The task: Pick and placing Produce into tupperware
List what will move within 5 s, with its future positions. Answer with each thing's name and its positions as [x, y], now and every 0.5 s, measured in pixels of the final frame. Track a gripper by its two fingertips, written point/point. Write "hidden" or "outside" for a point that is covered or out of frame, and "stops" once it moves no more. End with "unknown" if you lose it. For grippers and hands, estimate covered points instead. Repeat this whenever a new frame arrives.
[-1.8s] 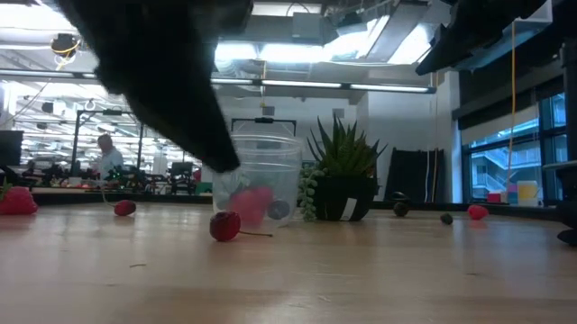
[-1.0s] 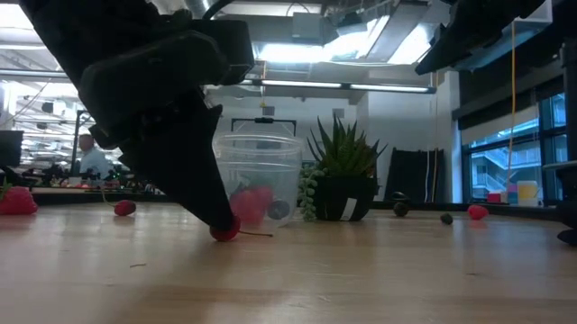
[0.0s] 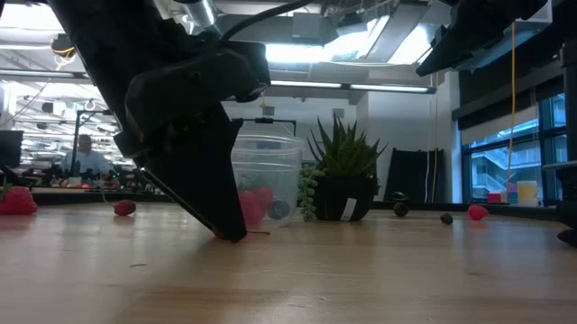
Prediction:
red cherry with stem: [227, 225] [228, 226] [229, 164] [266, 59] [256, 119] [253, 147] [252, 167] [252, 186] [253, 193] stops
robot's left gripper: [227, 234]/[240, 240] [232, 235]/[239, 238] [237, 172]/[243, 168] [275, 70]/[282, 61] [258, 132]/[266, 128] [253, 169]/[261, 167] [253, 168]/[261, 165] [248, 166]/[264, 158] [194, 68]/[205, 47] outside/[8, 28] outside
robot's right gripper: [423, 69]/[418, 74] [424, 70]/[419, 76] [424, 70]/[419, 76] [424, 69]/[418, 75] [424, 70]/[419, 75] [424, 70]/[419, 75] [424, 70]/[419, 75] [424, 70]/[419, 75] [428, 76]/[423, 81] [414, 59]/[409, 65] [401, 51]/[398, 57]

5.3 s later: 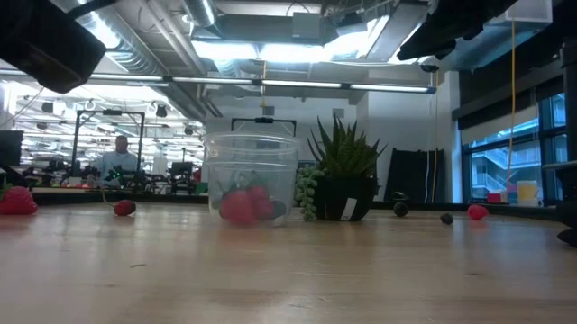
dark blackberry: hidden hidden hidden hidden hidden [133, 72] [185, 106] [237, 140] [251, 172] [272, 200] [272, 200]
robot's left gripper: outside outside outside outside outside [140, 88]/[152, 75] [253, 100]/[263, 92] [250, 144]/[261, 139] [247, 173]/[259, 169] [248, 172]/[261, 168] [219, 73]/[227, 59]

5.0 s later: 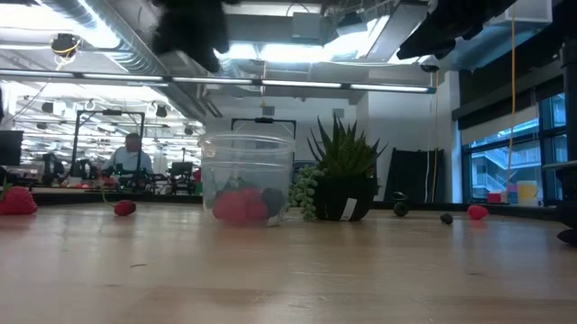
dark round berry: hidden hidden hidden hidden hidden hidden hidden hidden hidden [84, 65] [204, 71]
robot's left gripper: [219, 73]/[227, 59] [54, 61]/[56, 48] outside outside outside outside outside outside outside [93, 84]/[109, 65] [233, 85]/[242, 72]
robot's right gripper: [401, 51]/[398, 57] [401, 50]/[397, 57] [398, 46]/[395, 53] [398, 47]/[395, 53] [399, 47]/[395, 53] [399, 47]/[395, 53] [399, 47]/[395, 53] [399, 47]/[395, 53] [399, 47]/[395, 53] [398, 47]/[395, 53] [391, 34]/[388, 42]

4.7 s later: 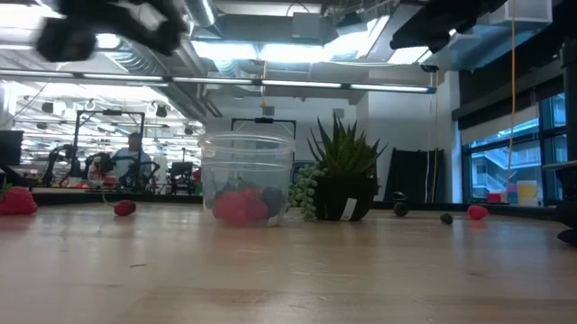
dark round berry: [168, 39] [228, 93] [244, 124] [252, 146] [256, 173] [258, 191] stops
robot's left gripper: [175, 52]/[186, 34] [241, 107]/[249, 97] [245, 137]/[253, 132] [251, 165]/[260, 161] [249, 163]/[261, 158] [262, 117]/[277, 106] [188, 71]/[194, 59] [132, 122]/[133, 120] [127, 182]/[125, 183] [132, 198]/[126, 200] [125, 214]/[118, 217]
robot's right gripper: [394, 39]/[390, 46] [391, 34]/[388, 42] [391, 35]/[388, 42] [393, 37]/[389, 44] [394, 39]/[391, 46] [394, 39]/[391, 46] [394, 40]/[391, 47] [389, 44]/[388, 50] [383, 46]/[385, 53] stops

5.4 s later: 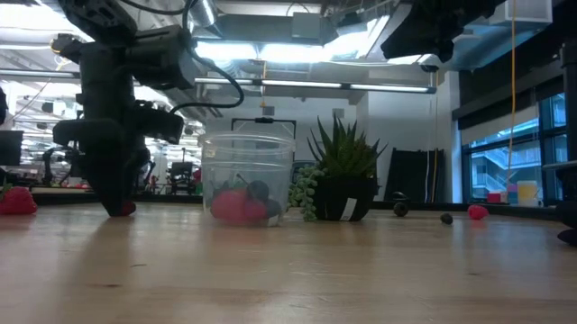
dark red cherry with stem: [124, 208] [127, 208] [151, 181] [183, 175] [216, 169] [242, 165] [244, 162] [239, 176] [234, 186] stops
robot's left gripper: [124, 216]/[116, 219] [126, 217]/[123, 218] [152, 189]/[150, 189] [238, 87]/[237, 84] [253, 128]/[252, 125] [241, 173]/[239, 173] [244, 170]/[242, 169] [245, 170]/[240, 169] [212, 81]/[207, 72] [124, 52]/[112, 38] [21, 143]/outside
robot's right gripper: [382, 50]/[384, 57] [382, 51]/[385, 57] [382, 51]/[385, 57] [382, 51]/[385, 57] [381, 55]/[383, 61] [373, 72]/[376, 77] stops

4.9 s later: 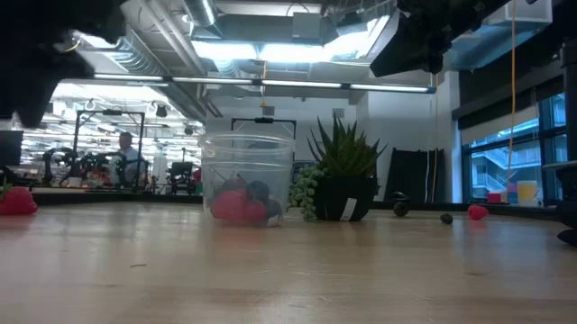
dark red cherry with stem: [234, 186] [234, 186] [234, 186] [234, 186] [234, 186] [234, 186] [232, 187] [228, 188] [225, 189] stops
red raspberry: hidden hidden hidden hidden [14, 173] [114, 117] [197, 105] [224, 149] [236, 178] [228, 182] [227, 182]
robot's left gripper: [33, 127]/[9, 120] outside outside outside outside [122, 108]/[116, 99] [233, 99]/[232, 93] [242, 168]/[240, 167] [241, 181]/[239, 180] [242, 177]/[239, 175] [218, 86]/[213, 70]

